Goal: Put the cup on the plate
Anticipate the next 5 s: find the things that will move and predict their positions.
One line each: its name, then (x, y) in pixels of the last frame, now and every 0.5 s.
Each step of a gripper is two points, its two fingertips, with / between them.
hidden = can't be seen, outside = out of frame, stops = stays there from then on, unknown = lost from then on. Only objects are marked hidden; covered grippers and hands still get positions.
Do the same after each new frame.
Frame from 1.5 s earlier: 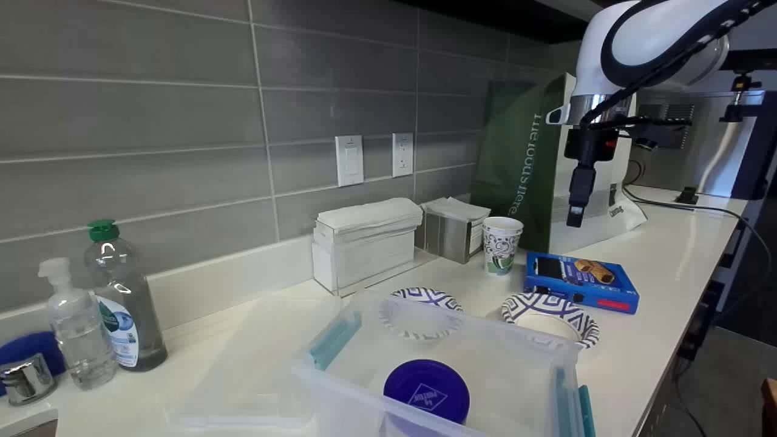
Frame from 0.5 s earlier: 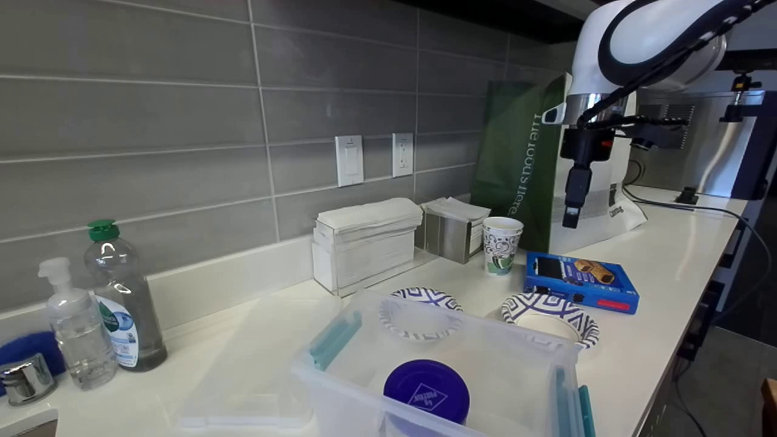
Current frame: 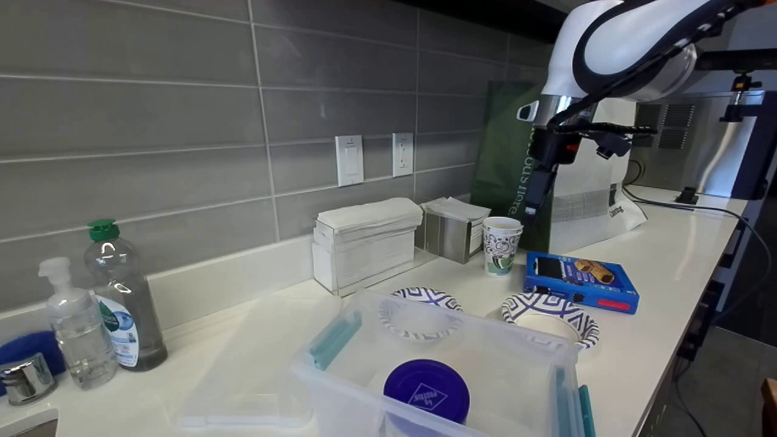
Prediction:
patterned paper cup: (500, 244) (500, 244) (500, 244) (500, 244) (501, 244) (501, 245) (501, 244) (500, 238) (501, 222) (502, 203) (499, 190)
gripper: (535, 214)/(528, 227) (514, 219)/(502, 232) (496, 227)/(486, 236) (496, 226)/(485, 235) (495, 228)/(486, 235) (492, 227)/(488, 230) (492, 228)/(490, 228) (490, 221)/(489, 221) (493, 206)/(493, 206) (496, 177)/(496, 177) (497, 164)/(497, 164)

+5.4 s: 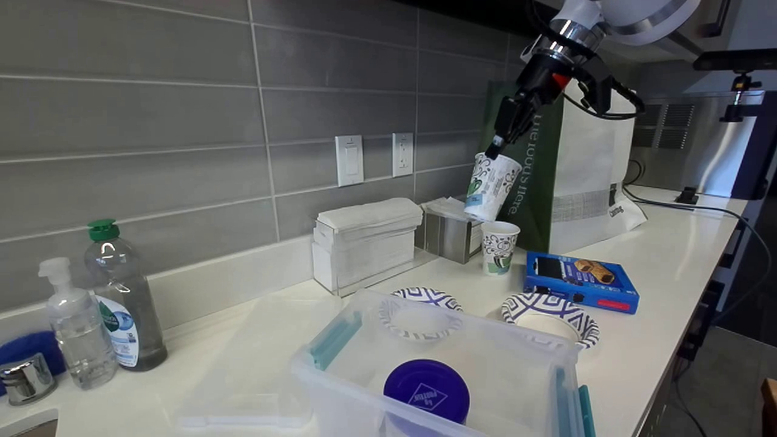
patterned paper cup: (492, 187) (490, 216) (482, 267) (468, 258) (454, 249) (441, 239) (440, 224) (429, 221) (405, 231) (392, 251) (390, 275)
gripper: (491, 160)/(491, 160) (490, 181)/(490, 180) (477, 229)/(476, 228) (451, 235)/(450, 233) (440, 221)/(439, 220) (436, 220)/(435, 219) (434, 203)/(433, 201) (437, 199)/(437, 197) (418, 202)/(418, 201) (409, 234)/(409, 233) (410, 256)/(410, 254)

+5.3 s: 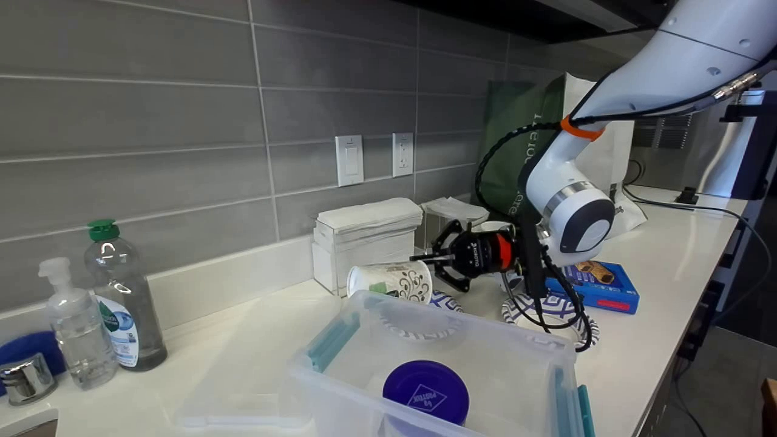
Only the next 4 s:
patterned paper cup: (392, 286) (400, 290) (407, 293) (414, 296) (421, 301) stops
gripper: (411, 266)/(411, 264) (412, 273)/(411, 267) (415, 281)/(411, 246) (427, 271)/(421, 222) (442, 281)/(430, 232) (454, 288)/(439, 245) (471, 276)/(458, 244) (492, 245)/(482, 231) (512, 209)/(505, 211)

